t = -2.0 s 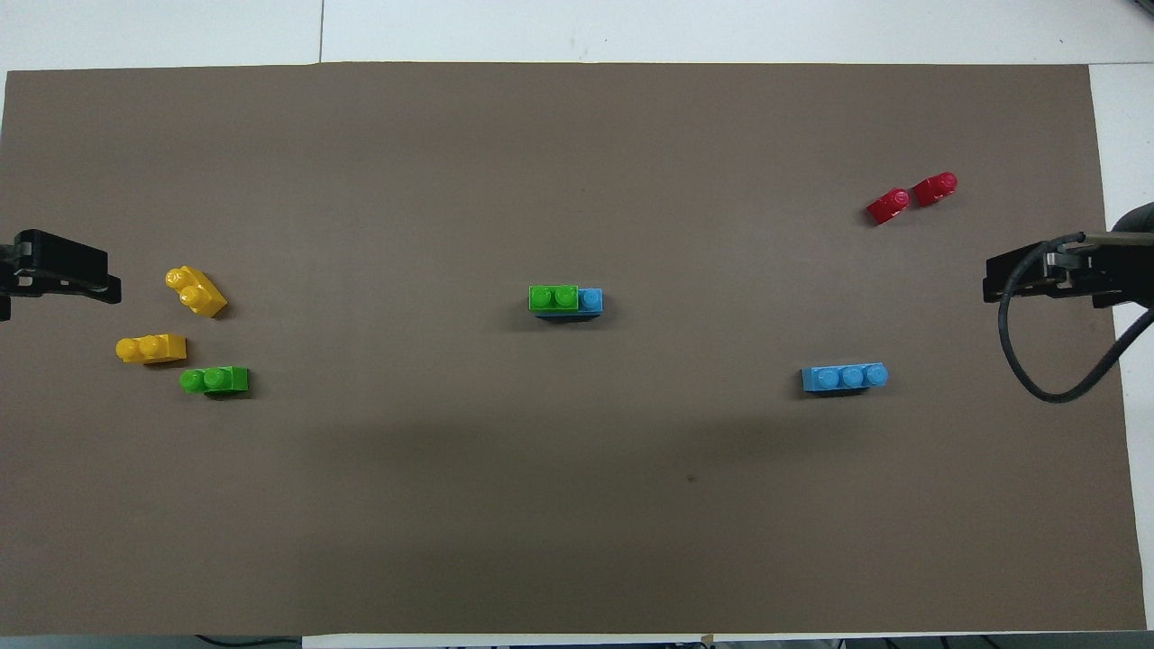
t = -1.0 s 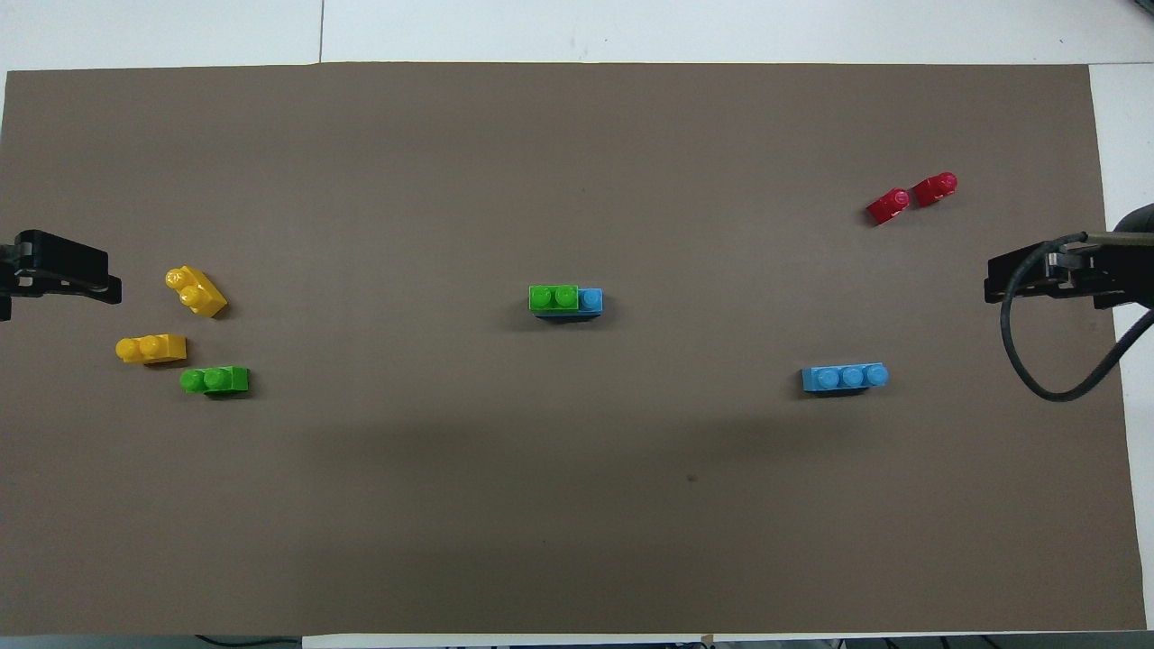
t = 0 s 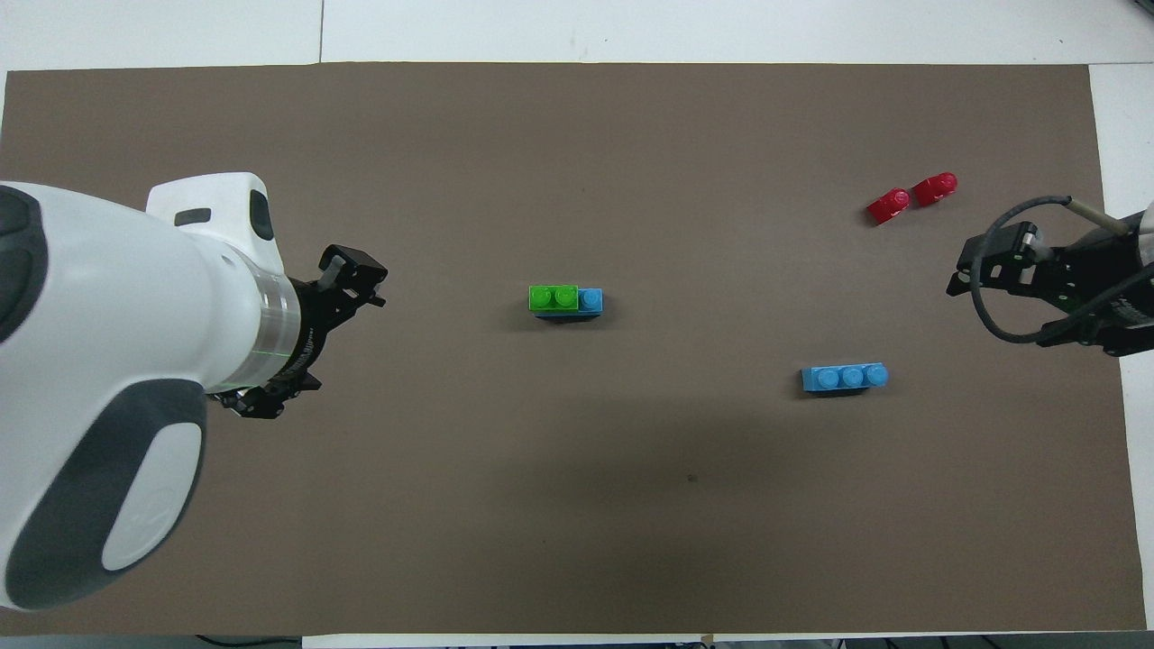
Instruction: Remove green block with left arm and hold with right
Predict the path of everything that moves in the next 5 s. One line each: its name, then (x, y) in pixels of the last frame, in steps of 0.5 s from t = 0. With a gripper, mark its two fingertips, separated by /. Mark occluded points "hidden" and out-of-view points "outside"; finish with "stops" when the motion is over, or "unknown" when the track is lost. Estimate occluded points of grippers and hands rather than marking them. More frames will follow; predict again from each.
robot's left gripper: (370, 297)/(311, 373) (444, 307)/(418, 393) (500, 302)/(492, 383) (521, 271)/(524, 345) (529, 242)/(536, 310) (530, 251)/(539, 317) (537, 267)/(548, 330) stops
robot's right gripper: (1042, 331)/(956, 286) (864, 354)/(831, 274) (701, 327)/(698, 254) (648, 337)/(649, 268) (624, 344)/(624, 279) (620, 324)/(622, 259) (602, 322)/(603, 259) (596, 320)/(598, 258) (578, 320)/(578, 264) stops

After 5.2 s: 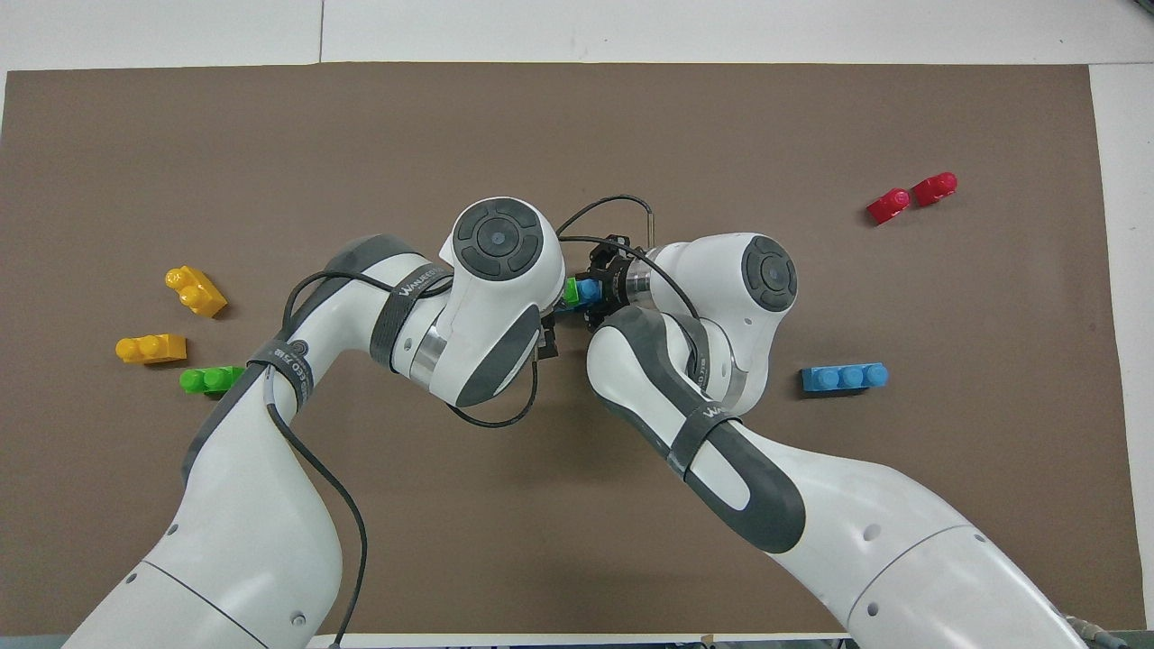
green block: (555, 294) (561, 288) (563, 287) (555, 279) (502, 260) (387, 266) (277, 288) (261, 304) (276, 301) stops
long blue block: (566, 297) (572, 292) (572, 290) (571, 287) (585, 277) (656, 258) (774, 256) (816, 287) (830, 290) (839, 288) (840, 285)
robot's left gripper: (533, 269)/(544, 332) (533, 268)/(545, 330) (542, 272)/(551, 316) (539, 269)/(544, 294) (499, 254)/(505, 282) (363, 242)/(361, 271) (265, 268)/(252, 292) (255, 279)/(241, 301) (272, 278)/(258, 298) (271, 278)/(256, 297) (273, 273)/(247, 302)
robot's right gripper: (582, 304)/(583, 279) (585, 301)/(585, 279) (585, 301)/(586, 278) (583, 296)/(583, 274) (585, 293)/(586, 271) (681, 261)/(677, 236) (783, 266)/(777, 243) (829, 293)/(821, 270) (839, 297)/(832, 275) (848, 296)/(843, 274) (849, 294)/(846, 272)

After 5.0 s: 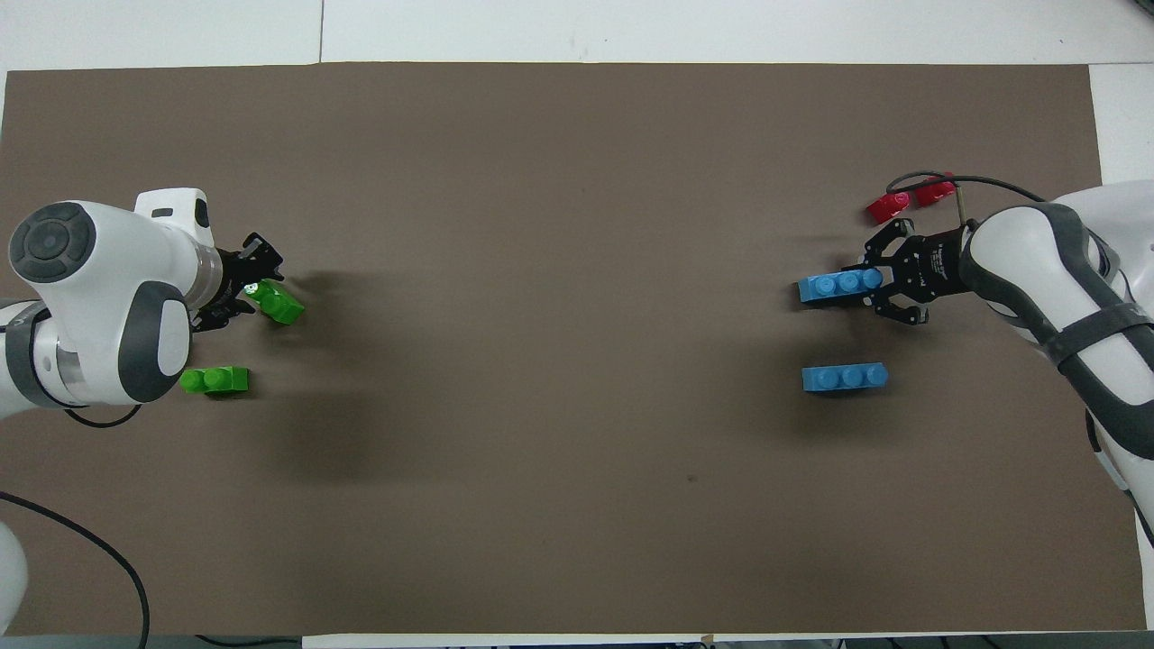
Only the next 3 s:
robot's left gripper: (272, 274)/(248, 301) (254, 249)/(211, 300) (210, 227)/(146, 271) (170, 251)/(85, 280) (125, 280)/(23, 299) (106, 298)/outside (110, 309)/(4, 325)
robot's right gripper: (849, 294)/(846, 272) (856, 308)/(848, 254) (899, 297)/(885, 225) (992, 278)/(945, 203) (1116, 287)/(1021, 252) outside/(1056, 274) outside/(1060, 274)

